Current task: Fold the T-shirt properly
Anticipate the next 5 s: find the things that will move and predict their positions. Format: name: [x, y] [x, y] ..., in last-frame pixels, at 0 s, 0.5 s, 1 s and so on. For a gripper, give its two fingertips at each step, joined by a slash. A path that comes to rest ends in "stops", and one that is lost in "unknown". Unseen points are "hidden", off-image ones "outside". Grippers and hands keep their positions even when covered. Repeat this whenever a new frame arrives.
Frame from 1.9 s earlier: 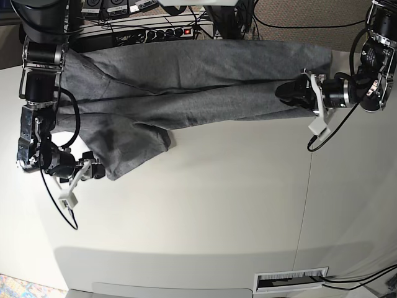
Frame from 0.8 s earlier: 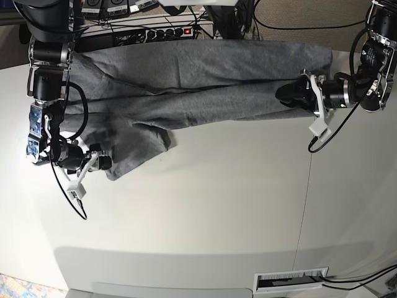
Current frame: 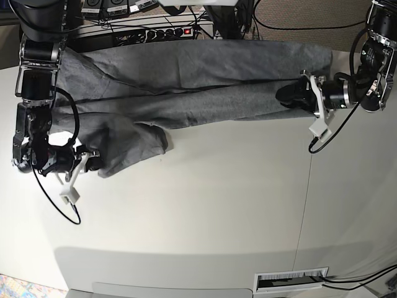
grey T-shirt: [172, 92] [171, 90] [176, 86] [179, 84] [179, 84] [179, 83] [180, 85] [182, 95] [181, 110] [181, 113] [182, 116]
robot's left gripper: [281, 105]/[277, 100] [273, 103]/[269, 99] [266, 103]/[262, 98] [267, 106]/[262, 101] [267, 105]/[262, 101] [266, 104]/[263, 102] [271, 101]/[271, 100] [277, 112]/[276, 111] [271, 139]/[271, 138] [291, 161]/[289, 159] [330, 153]/[317, 149]
robot's right gripper: [100, 157]/[100, 157] [96, 140]/[95, 141] [67, 119]/[66, 120] [58, 101]/[57, 102] [60, 108]/[51, 113] [86, 98]/[85, 98] [96, 99]/[95, 99] [96, 113]/[95, 113] [91, 132]/[91, 133] [93, 138]/[93, 138] [93, 138]/[93, 139]

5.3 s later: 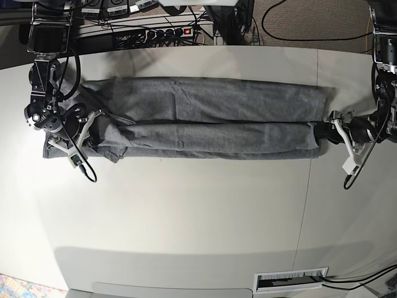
grey T-shirt: [182, 118] [182, 118] [182, 118] [182, 118] [181, 118] [181, 118] [169, 120] [157, 121] [145, 120] [139, 117] [138, 116]
robot's left gripper: [328, 141]/[316, 137] [326, 137]/[314, 133] [335, 137]/[323, 134] [318, 137]/[307, 134] [327, 137]/[314, 134] [299, 128]/[289, 126] [275, 139]/[273, 138] [232, 156]/[231, 154] [202, 145]/[201, 143] [178, 125]/[176, 124] [168, 127]/[167, 125]
robot's right gripper: [93, 138]/[93, 138] [93, 138]/[93, 138] [93, 138]/[93, 138] [95, 137]/[95, 137] [95, 137]/[95, 137] [95, 137]/[95, 137] [95, 137]/[95, 137] [97, 136]/[97, 137] [97, 136]/[97, 137] [102, 137]/[101, 137] [102, 137]/[101, 137]

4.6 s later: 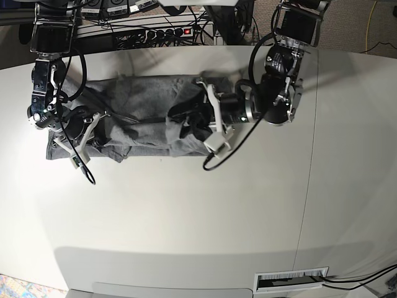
grey T-shirt: [138, 116] [137, 116] [137, 116] [142, 117] [146, 117] [150, 118] stops
robot's left gripper: [172, 120]/[171, 118] [168, 132]/[166, 130] [146, 138]/[139, 127] [195, 138]/[195, 137] [210, 132]/[209, 132] [231, 137]/[231, 136] stops
robot's right gripper: [102, 137]/[101, 137] [102, 137]/[101, 137] [102, 137]/[101, 137] [102, 136]/[101, 136] [105, 144]/[105, 144] [69, 135]/[58, 140] [71, 122]/[61, 124] [70, 121]/[60, 122] [69, 124]/[53, 124] [87, 119]/[70, 119] [79, 124]/[62, 123]

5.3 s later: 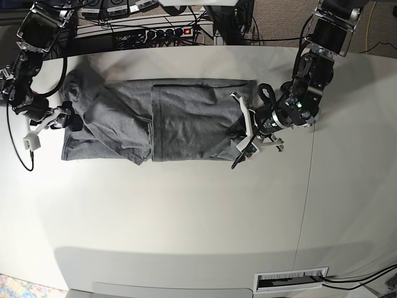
grey T-shirt: [153, 119] [155, 120] [149, 123] [144, 125] [169, 121] [175, 118] [200, 123] [219, 127] [219, 127] [221, 127] [223, 126]
robot's left gripper: [232, 135]/[231, 135] [231, 135]/[230, 134] [230, 134]/[229, 133] [203, 125]/[203, 125] [198, 126]/[198, 125] [200, 125]/[200, 124] [228, 137]/[227, 136] [234, 142]/[233, 141] [278, 154]/[277, 154] [259, 110]/[259, 109] [256, 104]/[256, 103]
robot's right gripper: [81, 121]/[63, 121] [103, 122]/[86, 122] [97, 115]/[96, 116] [98, 150]/[96, 150] [179, 134]/[178, 135] [190, 124]/[184, 129] [195, 128]/[189, 134] [162, 154]/[155, 159] [156, 150]/[156, 150] [187, 128]/[187, 128] [229, 91]/[229, 91]

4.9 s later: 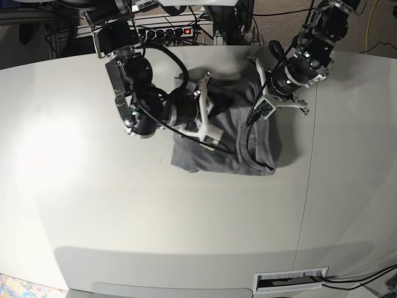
grey T-shirt: [223, 126] [224, 126] [224, 126] [223, 127] [225, 130] [242, 145] [240, 147] [240, 147] [240, 147] [257, 149] [282, 167]
robot's left gripper: [255, 103]/[255, 103] [302, 121]/[302, 121] [263, 130]/[262, 129] [238, 92]/[237, 91] [247, 93]/[247, 93] [270, 140]/[270, 140] [315, 162]/[314, 162] [240, 158]/[239, 157] [204, 151]/[203, 150] [228, 138]/[227, 138] [261, 161]/[261, 160]
robot's right gripper: [224, 97]/[224, 98] [217, 115]/[216, 115] [178, 167]/[178, 167] [170, 171]/[169, 171] [180, 150]/[179, 150] [190, 120]/[190, 120] [170, 115]/[170, 115] [153, 142]/[153, 143] [136, 154]/[136, 154] [116, 172]/[116, 172] [113, 166]/[113, 166]

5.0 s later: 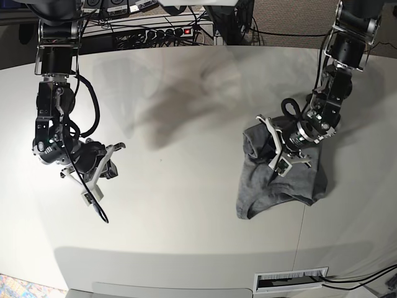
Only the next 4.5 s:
grey T-shirt: [282, 167] [310, 176] [309, 170] stops
robot's left gripper: [261, 161]/[261, 160] [290, 172]/[290, 171] [272, 171]/[271, 171] [254, 130]/[254, 129] [288, 99]/[288, 99] [297, 52]/[296, 52] [299, 27]/[298, 27] [306, 4]/[305, 3] outside [285, 2]/[284, 2]
robot's right gripper: [113, 166]/[113, 166] [114, 165]/[114, 165] [115, 167]/[115, 168] [111, 142]/[111, 142] [105, 94]/[105, 95] [112, 40]/[112, 41] outside outside outside [155, 13]/[155, 13]

